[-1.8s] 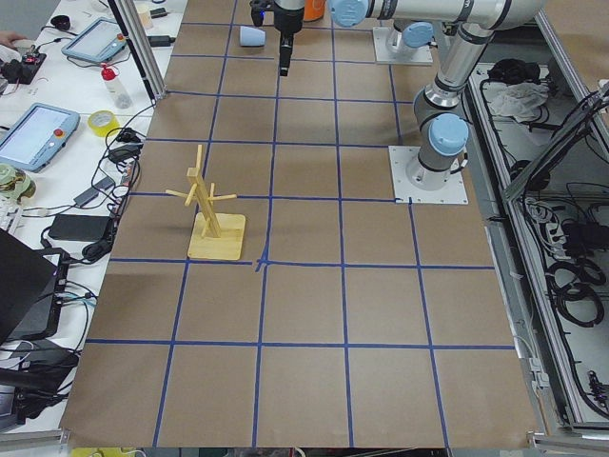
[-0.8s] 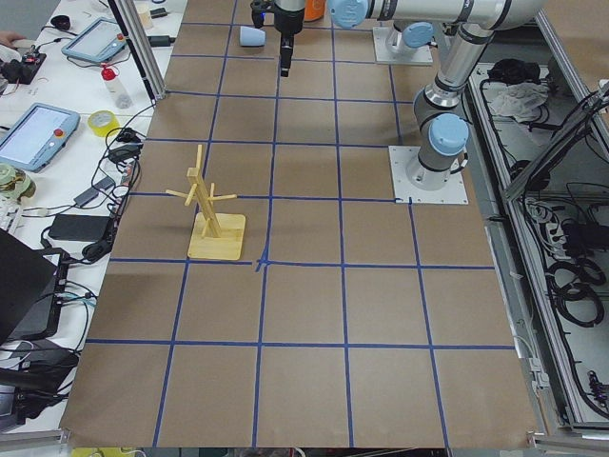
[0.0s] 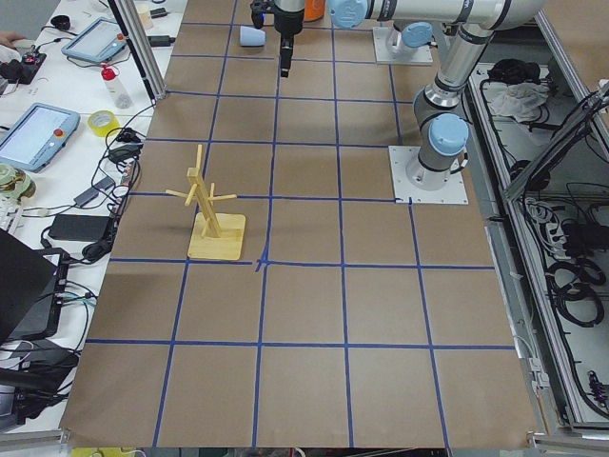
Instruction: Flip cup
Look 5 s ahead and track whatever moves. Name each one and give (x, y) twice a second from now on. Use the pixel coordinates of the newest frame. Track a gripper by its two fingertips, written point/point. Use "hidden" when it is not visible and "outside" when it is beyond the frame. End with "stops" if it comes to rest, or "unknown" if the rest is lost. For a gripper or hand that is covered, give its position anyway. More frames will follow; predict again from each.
light blue cup: (252, 37) (252, 37) (252, 37) (252, 37) (252, 36) (250, 33) (249, 44) (248, 61) (256, 81) (263, 93) (266, 101)
robot's right gripper: outside outside (250, 31)/(252, 20) (249, 43)/(251, 31) (249, 47)/(251, 36) (247, 45)/(249, 35) (246, 46)/(241, 37) (255, 68)/(239, 61) (266, 86)/(248, 83) (271, 100)/(253, 98) (276, 103)/(255, 102)

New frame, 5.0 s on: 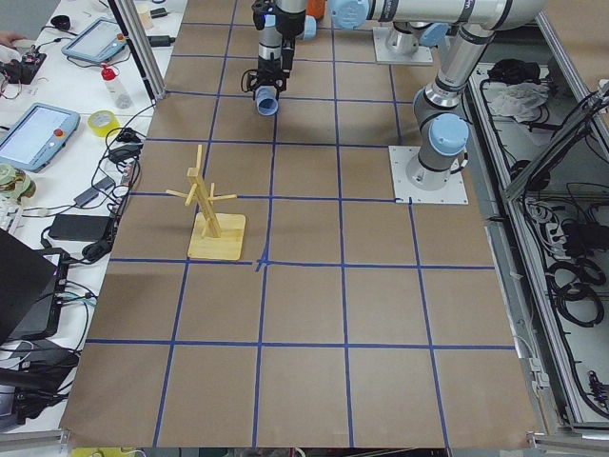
robot's left gripper: (286, 79)/(286, 60) (286, 79)/(286, 59) (289, 84)/(289, 64) (285, 89)/(286, 67) (275, 99)/(275, 75) (272, 101)/(272, 76) (276, 104)/(274, 80) (273, 108)/(271, 84) (269, 110)/(266, 88) stops
robot's right gripper: (276, 103)/(255, 102) (274, 91)/(253, 89) (276, 59)/(254, 53) (278, 19)/(258, 8) outside outside outside outside outside stops

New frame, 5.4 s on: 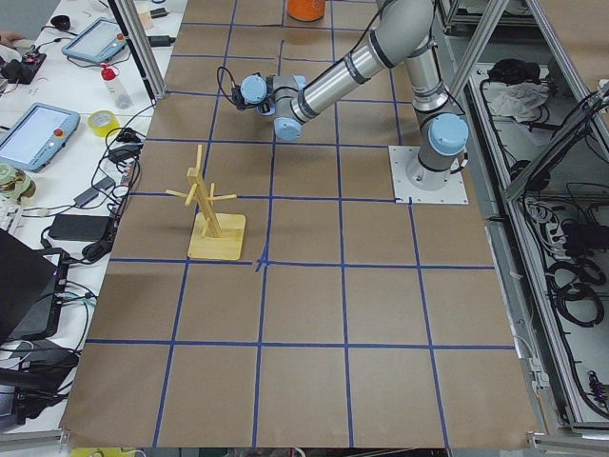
robot's left gripper: (266, 101)/(262, 89) (261, 89)/(260, 86) (255, 76)/(255, 74) (255, 83)/(254, 79) (252, 115)/(248, 94) (257, 120)/(253, 96) (261, 113)/(256, 89) (262, 112)/(257, 89) (262, 112)/(257, 91) (261, 106)/(258, 94) (259, 98)/(258, 96)

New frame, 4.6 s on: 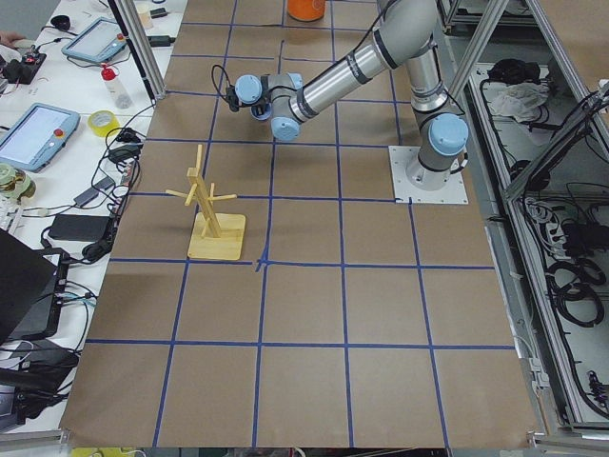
light blue cup: (261, 107) (259, 107) (257, 108) (246, 128) (236, 141) (228, 149) stops
robot's left gripper: (260, 104)/(259, 96) (258, 96)/(257, 94) (256, 98)/(255, 96) (247, 123)/(247, 122) (238, 136)/(238, 134) (231, 142)/(232, 140) (233, 146)/(235, 142) (235, 133)/(239, 121) (259, 83)/(263, 71) (274, 64)/(278, 51) (273, 65)/(278, 52)

